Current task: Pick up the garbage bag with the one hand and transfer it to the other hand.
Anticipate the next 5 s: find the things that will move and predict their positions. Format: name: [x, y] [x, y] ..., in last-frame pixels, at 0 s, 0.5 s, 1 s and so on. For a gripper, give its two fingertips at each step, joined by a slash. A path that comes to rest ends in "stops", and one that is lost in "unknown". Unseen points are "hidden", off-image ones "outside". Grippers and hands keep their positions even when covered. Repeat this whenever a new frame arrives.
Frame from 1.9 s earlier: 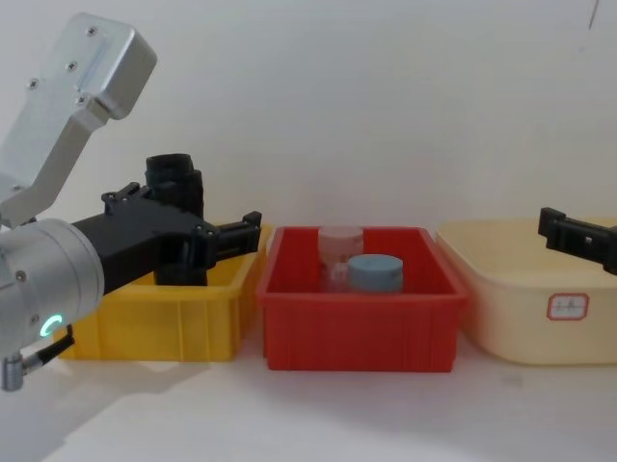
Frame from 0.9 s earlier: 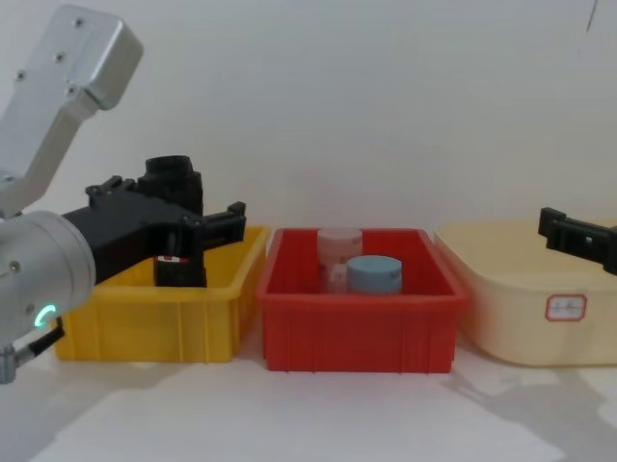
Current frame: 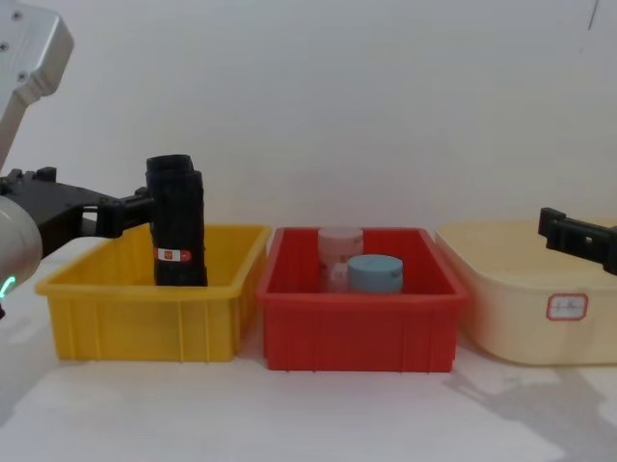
black garbage bag roll: [179, 258] [179, 258] [179, 258] [179, 258] [179, 258] [179, 258] [179, 258] [179, 258] [180, 258] [181, 245] [207, 172]
robot's left gripper: [57, 170]/[145, 192] [63, 178]/[149, 200] [58, 172]/[145, 195] [64, 181]/[151, 204] [94, 190]/[180, 212] [97, 192]/[182, 208] [120, 200]/[202, 214] [139, 207]/[218, 220] [153, 208]/[222, 218] [168, 196]/[210, 202] [190, 123]/[227, 128]

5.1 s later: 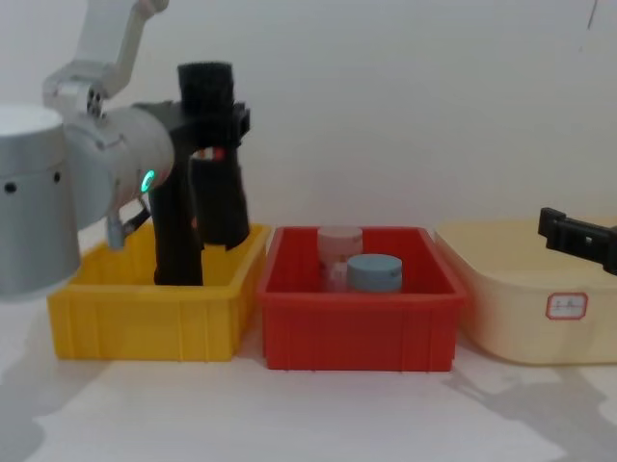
black garbage bag roll: [214, 155] [297, 94] [404, 88] [448, 110] [456, 116] stops
robot's left gripper: [201, 103]/[239, 108] [286, 36]/[324, 40] [399, 26]/[437, 28] [445, 53]/[483, 57] [453, 60]/[491, 64] stops
robot's right gripper: [542, 225]/outside [542, 225]/outside [542, 225]/outside [542, 225]/outside [536, 221]/outside [493, 196]/[574, 181] [462, 181]/[539, 167] [441, 169]/[514, 155] [419, 160]/[488, 146] [412, 155]/[479, 144] [410, 161]/[462, 154]

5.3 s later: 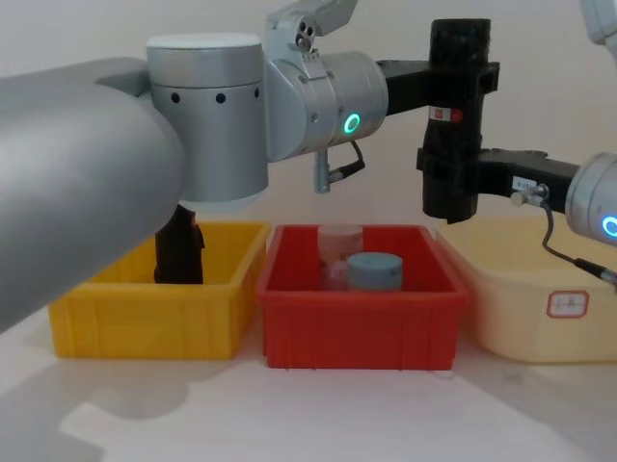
black garbage bag roll: [455, 120] [464, 115] [496, 109] [570, 110] hidden hidden hidden hidden hidden hidden hidden
robot's left gripper: [456, 63]/[494, 67] [452, 62]/[500, 67] [437, 61]/[516, 70] [437, 61]/[516, 70] [437, 61]/[516, 70] [407, 62]/[485, 71] [327, 66]/[403, 75] [213, 80]/[291, 89] [115, 104]/[197, 111] [84, 112]/[167, 119] [75, 115]/[158, 121]
robot's right gripper: [420, 160]/[455, 156] [428, 155]/[462, 151] [453, 146]/[487, 144] [533, 147]/[567, 145] outside outside outside [561, 113]/outside [449, 182]/[515, 167] [387, 213]/[451, 198] [360, 232]/[423, 218]

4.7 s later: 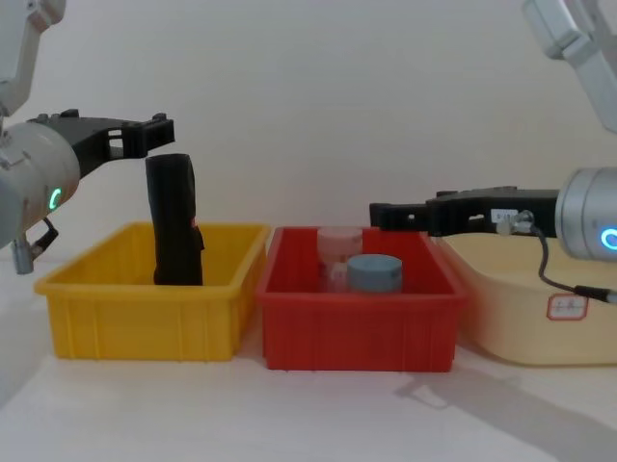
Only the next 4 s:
clear jar with blue lid: [374, 302] [374, 302] [374, 302] [375, 300] [377, 297] [387, 237] [429, 223] [491, 251] [541, 272]
robot's right gripper: [373, 218]/[437, 203] [357, 243]/[420, 229] [353, 261]/[414, 247] [345, 274]/[405, 259] [355, 274]/[395, 264] [361, 219]/[401, 211] [420, 107]/[463, 101] [524, 98]/[567, 93] [563, 136]/outside

